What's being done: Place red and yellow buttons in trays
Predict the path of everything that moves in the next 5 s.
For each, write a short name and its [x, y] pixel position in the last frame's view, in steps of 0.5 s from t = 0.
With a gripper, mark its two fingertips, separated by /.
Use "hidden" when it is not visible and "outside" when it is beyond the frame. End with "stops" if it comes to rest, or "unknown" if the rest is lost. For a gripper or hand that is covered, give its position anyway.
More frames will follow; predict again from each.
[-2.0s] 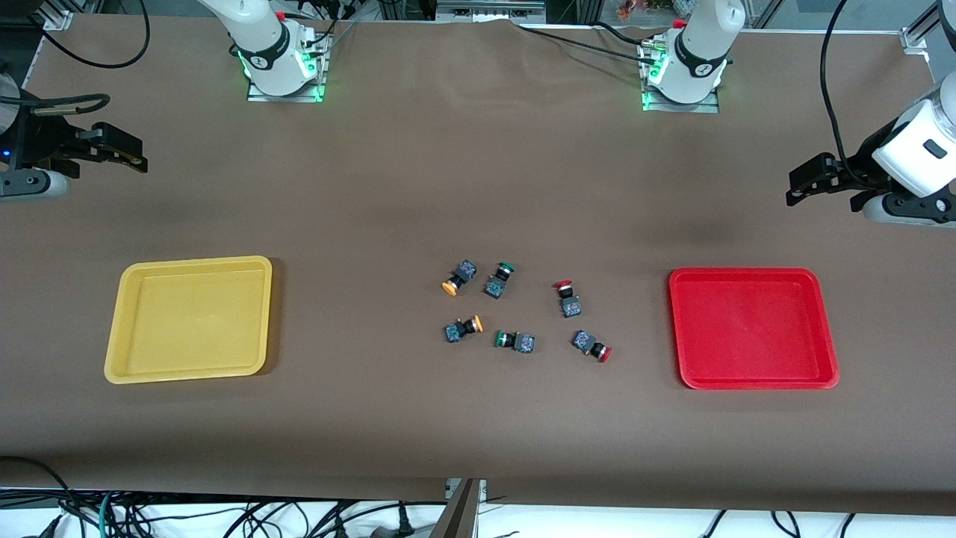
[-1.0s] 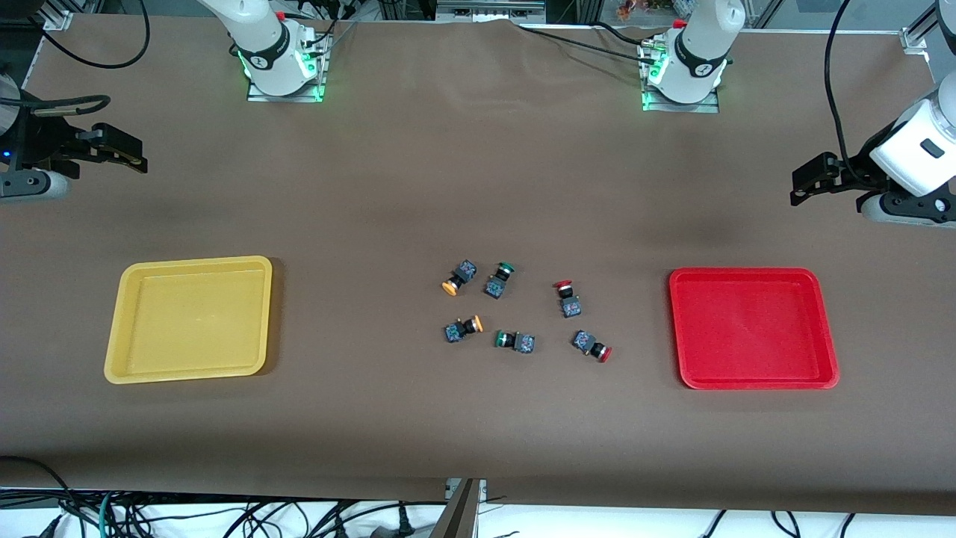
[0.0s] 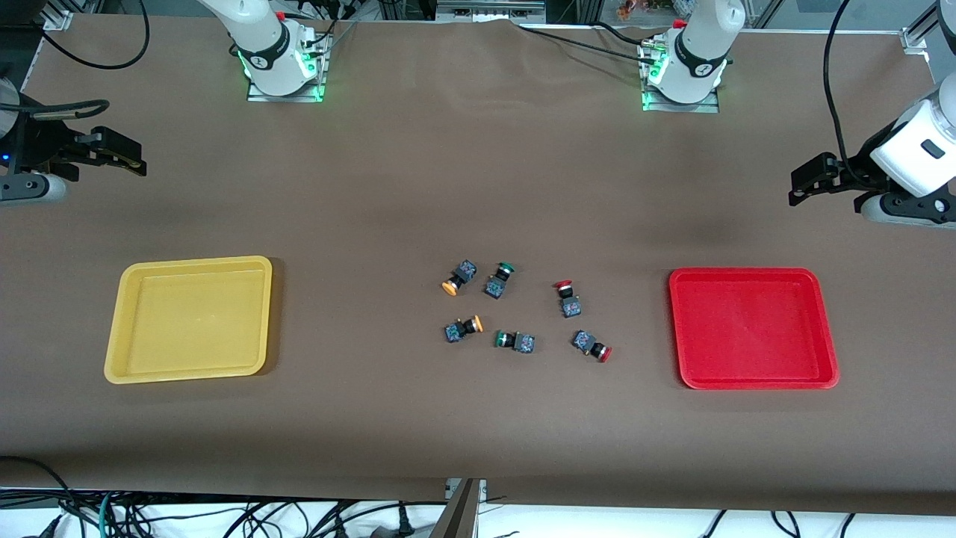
yellow push button: [459, 278] [459, 278] [459, 278] [459, 278] [459, 278] [459, 278] [459, 278] [460, 279] [443, 290] [361, 310] [225, 307]
red push button: [568, 299] [568, 299] [568, 299] [568, 299] [568, 299] [568, 299] [568, 299] hidden hidden hidden [603, 305]
robot's left gripper: [793, 200]/[853, 206] [789, 202]/[849, 208] [735, 199]/[792, 201] [663, 216]/[718, 214] [588, 233]/[638, 228] [575, 265]/[621, 259] [562, 293]/[604, 285] [556, 306]/[594, 296] [554, 308]/[591, 298] [563, 307]/[579, 303] [587, 316]/[604, 311]
robot's right gripper: [79, 175]/[141, 170] [79, 180]/[141, 176] [97, 204]/[157, 199] [153, 262]/[207, 255] [283, 289]/[328, 301] [395, 289]/[427, 313] [437, 277]/[466, 300] [448, 272]/[474, 292] [449, 283]/[462, 292] [349, 309]/[365, 317] [204, 319]/[222, 323]

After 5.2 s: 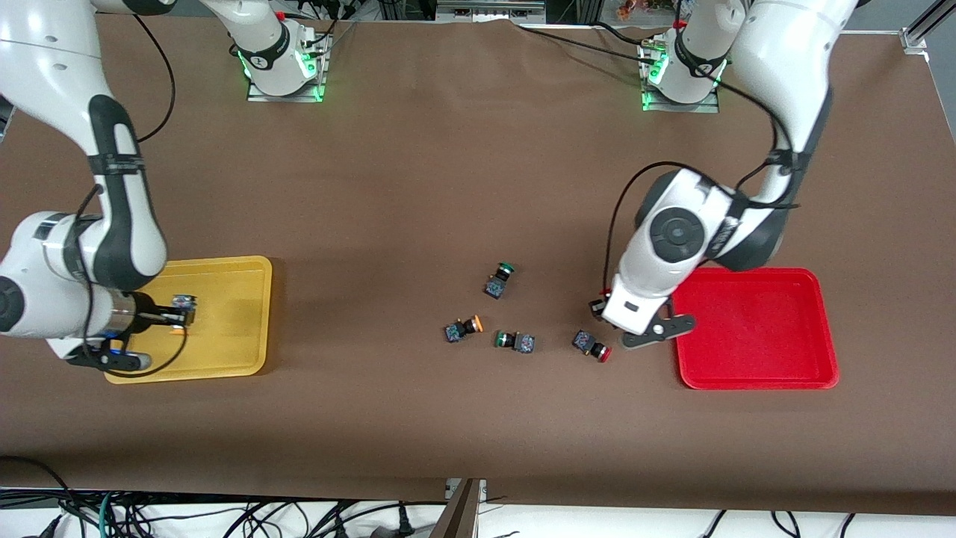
yellow push button: [182, 306] [167, 307] [162, 312] [168, 314] [170, 315] [170, 315] [170, 315] [170, 315] [170, 315] [170, 315] hidden
yellow push button: [463, 329] [463, 329] [463, 329] [463, 329] [463, 329] [463, 329] [463, 329] [463, 329] [464, 329] [391, 332] [290, 330]
red push button: [603, 305] [689, 318] [742, 330] [726, 333] [726, 333] [726, 333] hidden [726, 333] stops
robot's left gripper: [605, 317]/[623, 311] [707, 333]/[727, 330] [730, 338]/[747, 337] [717, 337]/[734, 337] [729, 339]/[772, 340] [710, 340]/[753, 331] [614, 334]/[653, 317] [601, 354]/[621, 318] [589, 358]/[602, 321] [583, 361]/[596, 325] [585, 358]/[592, 341]
robot's right gripper: [173, 316]/[190, 318] [158, 316]/[174, 318] [146, 316]/[166, 317] [205, 332]/[243, 337] [308, 318]/[342, 336] [393, 310]/[414, 339] [431, 313]/[449, 344] [444, 320]/[462, 349] [449, 334]/[459, 347] [376, 343]/[392, 353] [264, 344]/[283, 347]

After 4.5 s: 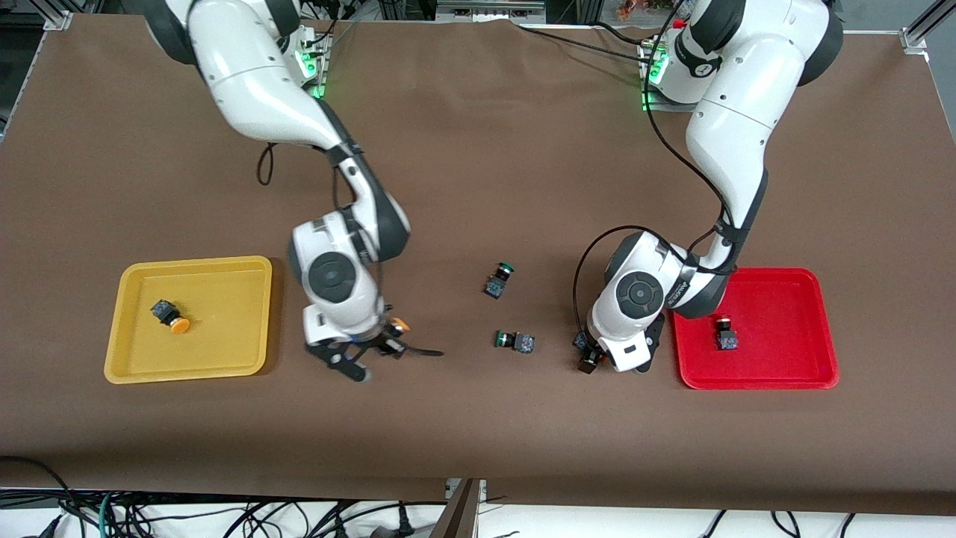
yellow push button: [390, 332] [289, 330] [220, 327] stops
red push button: [592, 345] [598, 347] [623, 345] [704, 333] [765, 327] [771, 325] [764, 323] stops
robot's left gripper: [583, 361]/[596, 325] [585, 358]/[592, 341] [616, 356]/[628, 340] [687, 346]/[705, 336] [768, 333]/[786, 330] [750, 327]/[767, 325] [754, 333]/[792, 329] [798, 306]/[847, 302] [816, 252]/[870, 248] [815, 208]/[876, 207] [817, 192]/[879, 191]
robot's right gripper: [375, 343]/[390, 353] [263, 344]/[282, 347] [206, 339]/[225, 338] [195, 339]/[225, 337] [132, 325]/[181, 318] [87, 275]/[144, 267] [79, 234]/[138, 223] [41, 172]/[107, 161] [69, 163]/[132, 153] stops

